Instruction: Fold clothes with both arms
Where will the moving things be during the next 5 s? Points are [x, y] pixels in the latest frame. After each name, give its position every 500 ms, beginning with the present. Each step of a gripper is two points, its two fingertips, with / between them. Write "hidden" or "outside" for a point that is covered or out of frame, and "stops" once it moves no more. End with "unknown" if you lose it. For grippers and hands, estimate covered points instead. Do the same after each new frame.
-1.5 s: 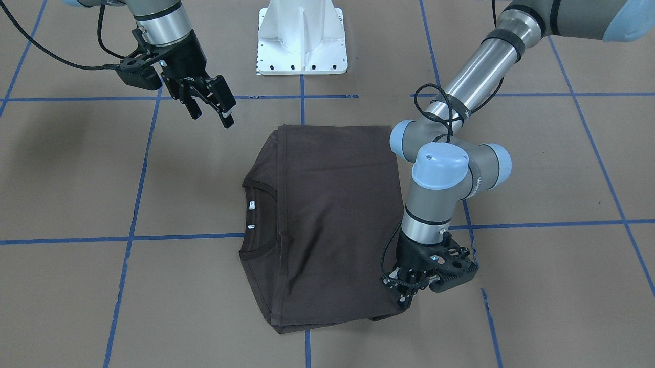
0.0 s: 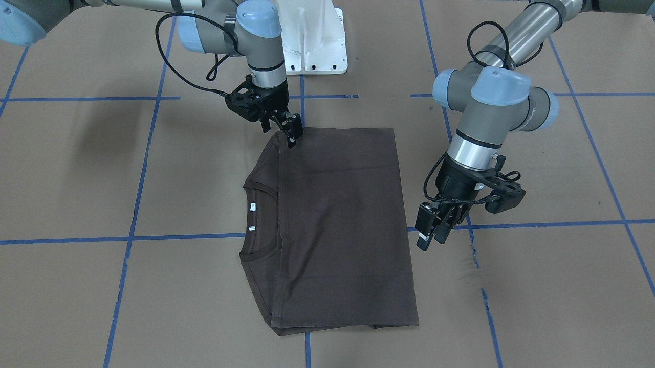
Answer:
dark brown T-shirt: [332, 227] [332, 227] [332, 227] [332, 227] [330, 226] [329, 224] [321, 214] [311, 200] stops
robot's left gripper: [437, 245]/[420, 251] [442, 245]/[427, 253] [456, 245]/[441, 253] [461, 236]/[446, 243] [466, 227]/[451, 234] [468, 226]/[454, 233] [426, 200]/[412, 207] [388, 158]/[373, 164] [370, 121]/[350, 131] [367, 113]/[349, 123] [372, 104]/[353, 117]
robot's right gripper: [290, 148]/[266, 134] [291, 144]/[268, 130] [288, 142]/[269, 130] [287, 141]/[271, 130] [283, 139]/[275, 134] [280, 134]/[279, 134] [263, 109]/[262, 109] [257, 99]/[257, 99] stops

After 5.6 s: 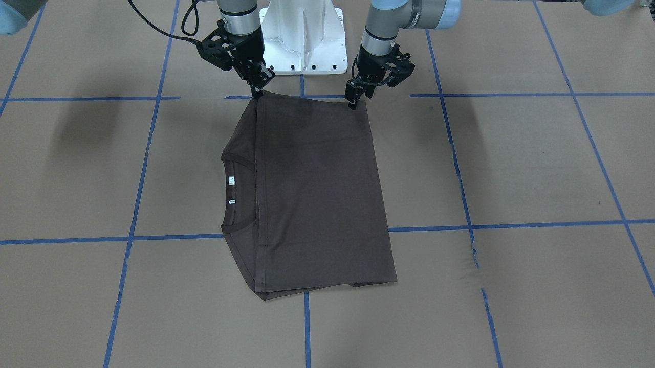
dark brown T-shirt: [308, 196] [308, 196] [307, 192] [303, 180] [300, 168] [300, 173] [301, 183] [302, 190] [302, 195] stops
robot's left gripper: [368, 101]/[352, 113] [367, 103]/[354, 113] [363, 108]/[359, 110] [358, 104]/[358, 104] [348, 81]/[347, 81] [349, 69]/[348, 70] [364, 113]/[363, 114] [375, 145]/[374, 145] [382, 161]/[381, 161] [390, 206]/[387, 206] [421, 260]/[406, 265]
robot's right gripper: [257, 99]/[257, 99] [257, 99]/[257, 98] [257, 99]/[257, 98] [258, 98]/[257, 98] [253, 85]/[253, 84] [238, 78]/[238, 78] [241, 122]/[241, 122] [244, 152]/[244, 152] [246, 170]/[246, 170] [250, 205]/[249, 204] [253, 277]/[230, 262]

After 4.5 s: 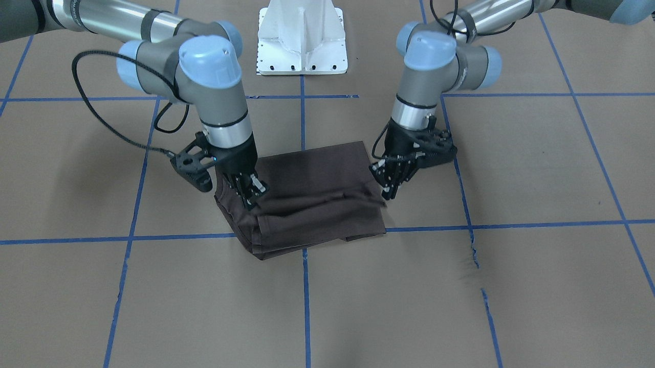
robot's left gripper: [388, 201]/[387, 201] [420, 258]/[406, 263] [450, 234]/[415, 238] [572, 223]/[529, 214] outside/[625, 199] outside/[645, 196] outside outside outside outside outside
robot's right gripper: [250, 202]/[249, 201] [254, 274]/[233, 260] [222, 287]/[188, 268] [68, 279]/[23, 274] outside outside outside outside outside outside outside

